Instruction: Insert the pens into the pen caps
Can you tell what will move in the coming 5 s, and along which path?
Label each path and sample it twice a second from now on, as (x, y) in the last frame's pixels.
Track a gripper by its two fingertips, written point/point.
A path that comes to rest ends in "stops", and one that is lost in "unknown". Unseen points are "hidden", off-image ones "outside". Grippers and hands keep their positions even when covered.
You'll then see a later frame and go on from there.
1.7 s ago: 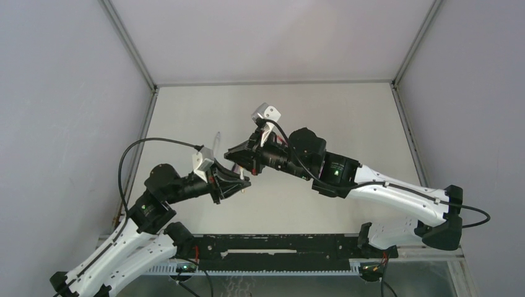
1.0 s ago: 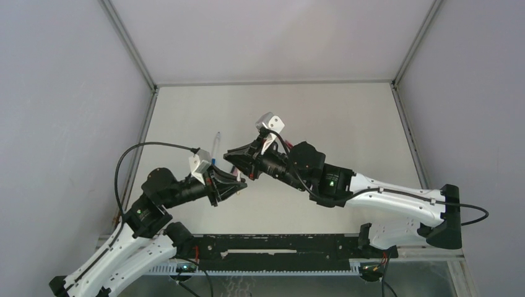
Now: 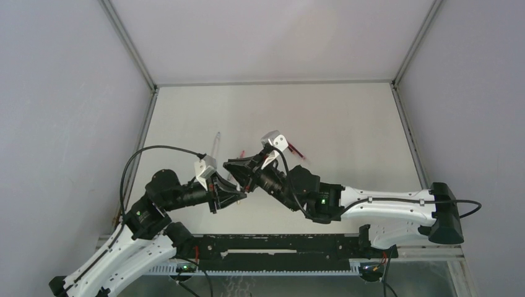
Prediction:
white marker pen: (239, 185) (242, 181) (246, 177) (244, 171) (234, 173) (220, 187) (215, 194) (227, 175) (236, 162) stops
orange pen cap: hidden hidden (253, 162) (248, 159) (236, 163) (218, 182) (212, 191) (225, 163) (234, 143) stops
robot's left gripper: (246, 189)/(246, 191) (245, 194)/(246, 195) (252, 188)/(252, 189) (252, 175)/(252, 177) (236, 173)/(237, 175) (231, 188)/(231, 191) (229, 192)/(229, 195) (240, 168)/(240, 169) (246, 165)/(247, 166) stops
robot's right gripper: (225, 167)/(226, 167) (228, 172)/(229, 171) (243, 163)/(244, 163) (240, 172)/(247, 165) (251, 173)/(260, 160) (266, 181)/(272, 163) (265, 183)/(270, 165) (275, 151)/(284, 144) (249, 160)/(256, 152) (238, 160)/(244, 155) (235, 158)/(238, 155)

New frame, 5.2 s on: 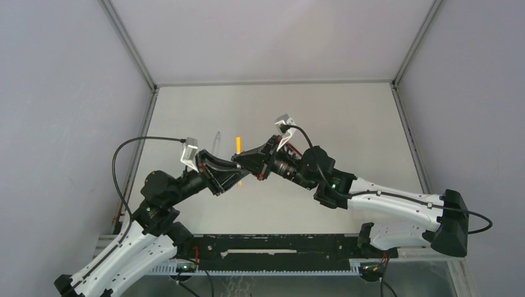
white marker pen: (240, 163) (262, 149) (313, 152) (325, 167) stops
orange pen cap: (239, 144) (265, 129) (309, 126) hidden hidden hidden (323, 156) stops
robot's left gripper: (247, 165)/(249, 169) (240, 163)/(251, 176) (228, 168)/(244, 176) (226, 172)/(240, 179) stops
robot's right gripper: (234, 157)/(234, 157) (258, 141)/(258, 141) (318, 148)/(318, 148) (324, 161)/(324, 161) (325, 164)/(327, 164) (323, 164)/(328, 163) (321, 150)/(328, 149) (303, 156)/(309, 154) (301, 156)/(307, 154) (304, 160)/(308, 158) (305, 160)/(307, 159)

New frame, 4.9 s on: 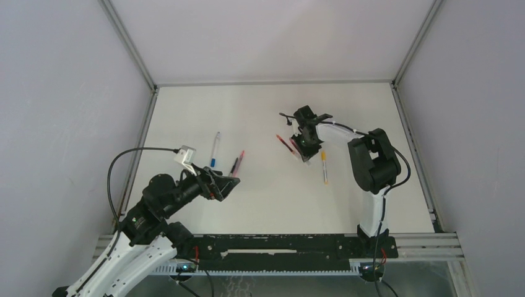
pink-red pen: (299, 149) (301, 127) (258, 151) (252, 143) (243, 152) (242, 153) (241, 154) (241, 156) (235, 153) (227, 152) (221, 154)
clear pen cap: (307, 161) (308, 144) (261, 174) (248, 169) (241, 178) (238, 178) (236, 180) (236, 181) (231, 181) (226, 180) (222, 182)
robot's left gripper: (223, 173)/(239, 178) (219, 167)/(233, 169) (222, 150)/(232, 153) (237, 150)/(243, 157) (243, 153)/(245, 160) (244, 154)/(245, 160) (250, 158)/(250, 159) (249, 159)/(249, 159) (243, 158)/(243, 158) (238, 157)/(238, 157) (231, 157)/(231, 157)
robot's right gripper: (305, 160)/(307, 159) (307, 143)/(308, 142) (261, 170)/(262, 169) (248, 164)/(249, 163) (240, 174)/(241, 173) (237, 174)/(238, 173) (236, 175)/(237, 174) (236, 177)/(239, 173) (238, 182)/(244, 173) (240, 185)/(245, 176) (231, 189)/(234, 178)

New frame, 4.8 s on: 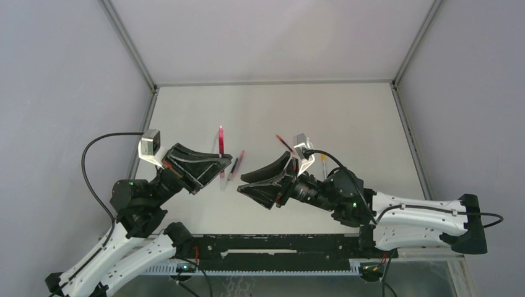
pink-red pen: (221, 153) (220, 155) (218, 156) (218, 158) (217, 161) (214, 162) (202, 161) (200, 163) (228, 171) (239, 178) (251, 184)
clear pen cap: (222, 181) (222, 183) (220, 184) (219, 186) (217, 189) (215, 197) (220, 214) (254, 202) (291, 161) (290, 157) (290, 152)
robot's left gripper: (232, 157)/(232, 157) (230, 158)/(230, 158) (229, 159)/(229, 159) (228, 160)/(228, 160) (227, 160)/(227, 160) (227, 169)/(227, 169) (208, 164)/(208, 164) (209, 166)/(209, 166) (237, 181)/(237, 181) (247, 189)/(247, 189) (259, 196)/(259, 196)
robot's right gripper: (238, 187)/(241, 177) (223, 188)/(225, 179) (218, 185)/(219, 179) (217, 186)/(218, 182) (216, 184)/(216, 184) (214, 194)/(214, 194) (214, 236)/(214, 236) (252, 200)/(252, 200) (302, 151)/(302, 151) (302, 137)/(302, 137) (295, 143)/(295, 143)

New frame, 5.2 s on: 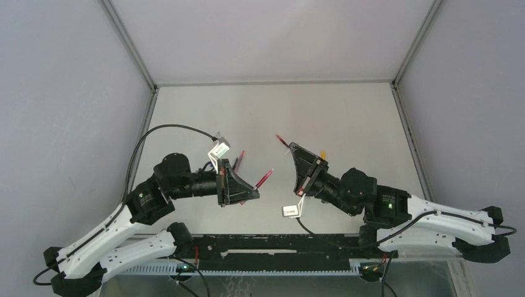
clear pen cap: (290, 150) (281, 155) (276, 157) (274, 158) (273, 159) (272, 160) (271, 161) (270, 162) stops
robot's right gripper: (291, 146)/(291, 146) (284, 151)/(284, 151) (280, 148)/(280, 148) (277, 153)/(277, 153) (276, 154)/(276, 154) (275, 154)/(275, 154) (274, 155)/(274, 155) (272, 158)/(272, 158) (270, 157)/(270, 157) (271, 159)/(271, 159) (268, 162)/(268, 162)

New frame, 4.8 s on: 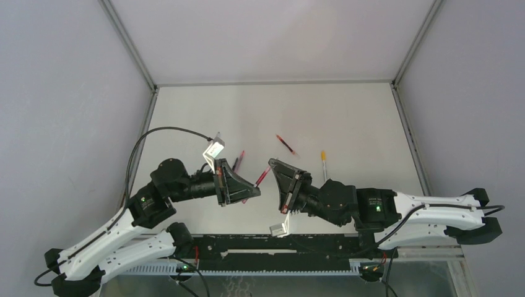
pink-red pen: (258, 184) (257, 182) (254, 190) (250, 199) (250, 204) (253, 201) (257, 189) (252, 173) (233, 162) (226, 177) (235, 187)
clear pen cap: (270, 167) (269, 165) (266, 172) (261, 182) (259, 186) (262, 183) (266, 168) (256, 150) (230, 139) (221, 159) (234, 169)
robot's left gripper: (261, 190)/(261, 190) (261, 189)/(261, 189) (259, 195)/(259, 195) (254, 204)/(254, 204) (252, 213)/(252, 213) (255, 209)/(255, 209) (261, 201)/(261, 201) (264, 175)/(264, 175) (238, 165)/(238, 165) (237, 180)/(237, 180) (246, 191)/(246, 191)
robot's right gripper: (270, 163)/(270, 163) (267, 161)/(267, 161) (264, 171)/(264, 171) (259, 181)/(259, 181) (256, 189)/(256, 189) (260, 185)/(260, 185) (264, 179)/(262, 179) (257, 201)/(253, 202) (277, 182)/(279, 174) (279, 153)/(282, 143) (256, 169)/(249, 154)

